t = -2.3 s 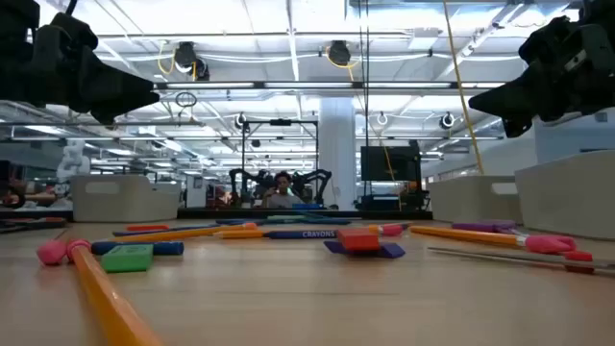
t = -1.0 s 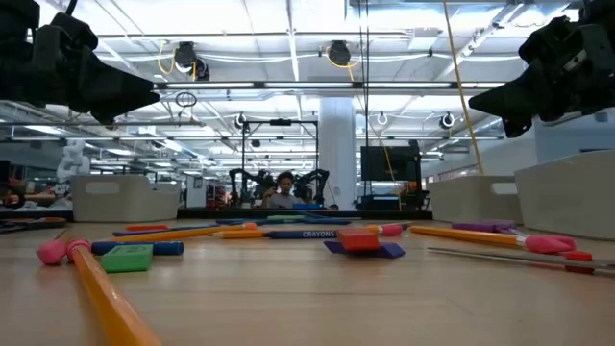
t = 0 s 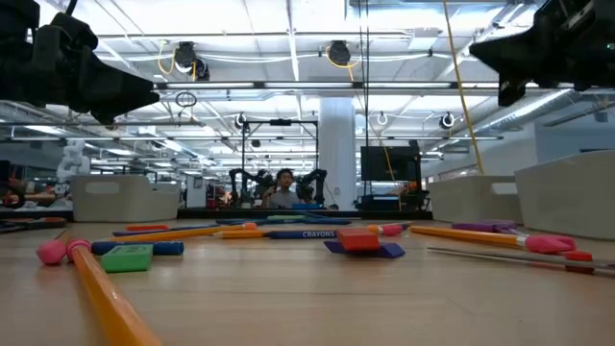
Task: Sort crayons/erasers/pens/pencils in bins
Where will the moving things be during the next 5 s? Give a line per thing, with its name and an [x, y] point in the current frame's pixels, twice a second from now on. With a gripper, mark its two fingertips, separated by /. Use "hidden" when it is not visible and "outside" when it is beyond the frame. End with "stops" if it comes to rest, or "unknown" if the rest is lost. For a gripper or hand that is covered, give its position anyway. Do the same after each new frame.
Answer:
robot's right gripper: [470, 62]/[470, 62] [414, 89]/[411, 93] [363, 152]/[358, 156] [401, 206]/[390, 205] [420, 232]/[405, 230] [414, 230]/[413, 230] [419, 221]/[417, 221] [419, 221]/[414, 220] [430, 230]/[425, 229] [430, 231]/[427, 231] [425, 231]/[424, 231]

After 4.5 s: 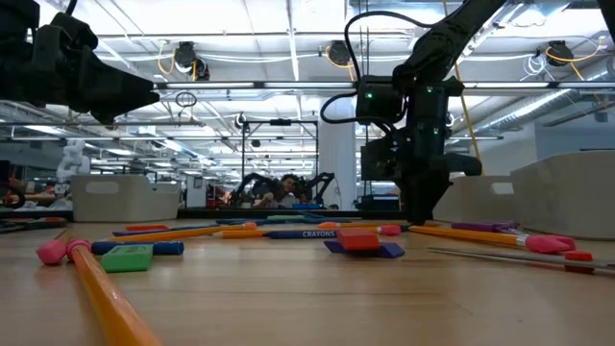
yellow pencil with orange cap: [381, 224] [381, 224] [380, 210] [387, 133] [471, 155] [484, 170] hidden hidden hidden hidden hidden
robot's right gripper: [430, 231]/[427, 231] [425, 231]/[424, 231] [413, 208]/[412, 208] [413, 137]/[414, 137] [482, 154]/[484, 154] [506, 168]/[507, 168] [513, 183]/[514, 183] [493, 175]/[500, 171] [408, 136]/[412, 137] [364, 165]/[358, 169] [375, 234]/[365, 230]

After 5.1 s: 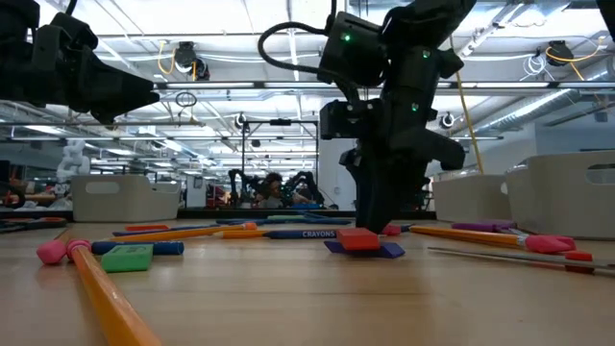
yellow pencil with pink cap: [306, 232] [327, 186] [349, 140] [432, 141] hidden hidden hidden hidden hidden hidden hidden
yellow pencil with pink cap: [508, 236] [508, 236] [508, 236] [508, 236] [508, 236] [508, 236] [508, 236] [508, 236] [515, 236] [525, 237] [536, 237]
blue crayon: [315, 235] [323, 238] [330, 241] [331, 242] [327, 241] stops
robot's right gripper: [378, 238]/[369, 234] [376, 239]/[375, 239] [351, 146]/[351, 146] [465, 129]/[466, 129] [509, 178]/[510, 178] [490, 168]/[497, 165] [440, 156]/[446, 157] [446, 218]/[456, 215] [451, 228]/[464, 226] [469, 235]/[478, 234] [478, 240]/[482, 240]

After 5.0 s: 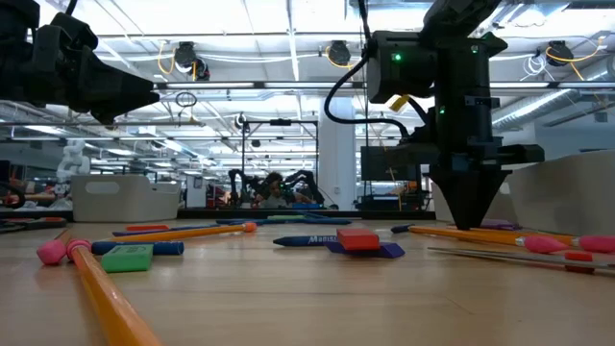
yellow pencil with pink cap: [536, 237] [502, 196] [463, 152] [482, 160] [488, 179] hidden hidden hidden hidden hidden hidden
yellow pencil with pink cap: [490, 237] [490, 237] [490, 237] [490, 237] [490, 237] [490, 237] [490, 237] [491, 237] [495, 237] [497, 231] [443, 168]
blue crayon: [403, 228] [403, 228] [403, 228] [403, 228] [403, 228] [403, 228] [403, 228] [403, 228] [403, 228] [393, 228] [354, 226]
robot's right gripper: [478, 240]/[482, 240] [440, 181]/[443, 182] [426, 115]/[428, 115] [459, 149]/[461, 148] [462, 169]/[464, 168] [456, 164]/[465, 160] [389, 129]/[403, 138] [430, 194]/[447, 192] [446, 244]/[463, 243] [475, 251]/[478, 251] [399, 142]/[401, 142]

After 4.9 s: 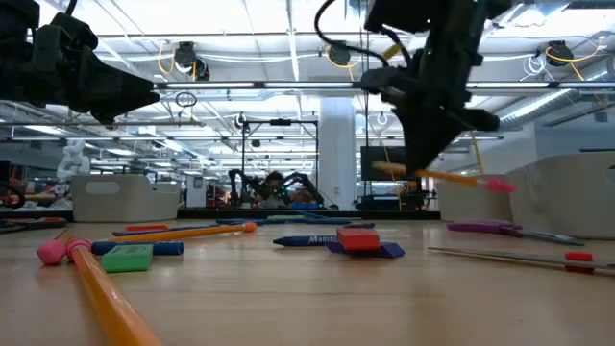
yellow pencil with pink cap: [444, 176] [441, 137] hidden hidden hidden hidden hidden hidden hidden hidden hidden
yellow pencil with orange cap: [176, 235] [176, 235] [176, 235] [176, 235] [176, 235] [176, 235] [176, 235] [176, 235] [226, 236] [291, 238] [312, 238]
blue crayon: [326, 240] [326, 240] [326, 240] [326, 240] [326, 240] [326, 240] [326, 240] [326, 240] [326, 240] [386, 239] [427, 237]
blue crayon: [134, 248] [134, 248] [134, 248] [134, 248] [134, 248] [134, 248] [134, 248] [134, 248] [164, 250] [186, 251] [186, 251]
blue crayon: [358, 226] [334, 225] [328, 224] [321, 224] stops
green eraser: [127, 258] [127, 258] [127, 258] [127, 258] [127, 258] [127, 258] [127, 258] [127, 258] [139, 259] [147, 260] [147, 260]
robot's right gripper: [412, 167]/[415, 167] [432, 131]/[433, 131] [481, 168]/[482, 168] [455, 163]/[464, 159] [396, 131]/[404, 134] [317, 117]/[328, 125] [231, 168]/[239, 170] [232, 224]/[227, 219] [263, 241]/[257, 240] [285, 200]/[282, 199] [284, 188]/[299, 191]

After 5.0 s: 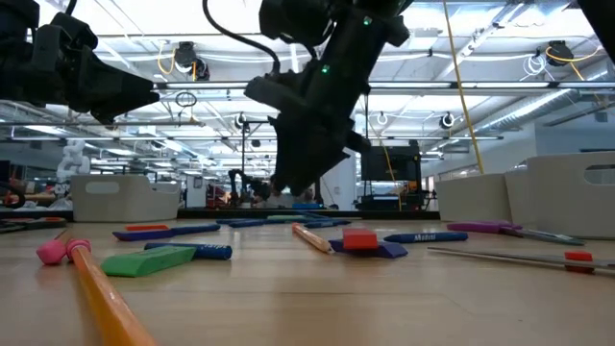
yellow pencil with orange cap: [312, 238] [312, 238] [348, 237] [339, 187] [389, 143] [475, 146] hidden hidden hidden hidden hidden
red eraser: [360, 238] [360, 238] [416, 237] [426, 237] stops
purple eraser: [369, 249] [369, 249] [415, 250] [425, 249] stops
red-handled scissors: [553, 259] [553, 259] [557, 259] [574, 258] [581, 258] stops
robot's right gripper: [284, 188]/[299, 191] [299, 226]/[316, 227] [305, 227]/[310, 227] [294, 195]/[297, 196] [347, 135]/[349, 135] [447, 154]/[448, 153] [460, 184]/[462, 183] [433, 164]/[439, 160] [333, 141]/[338, 143] [329, 205]/[337, 203] [339, 221]/[343, 220]

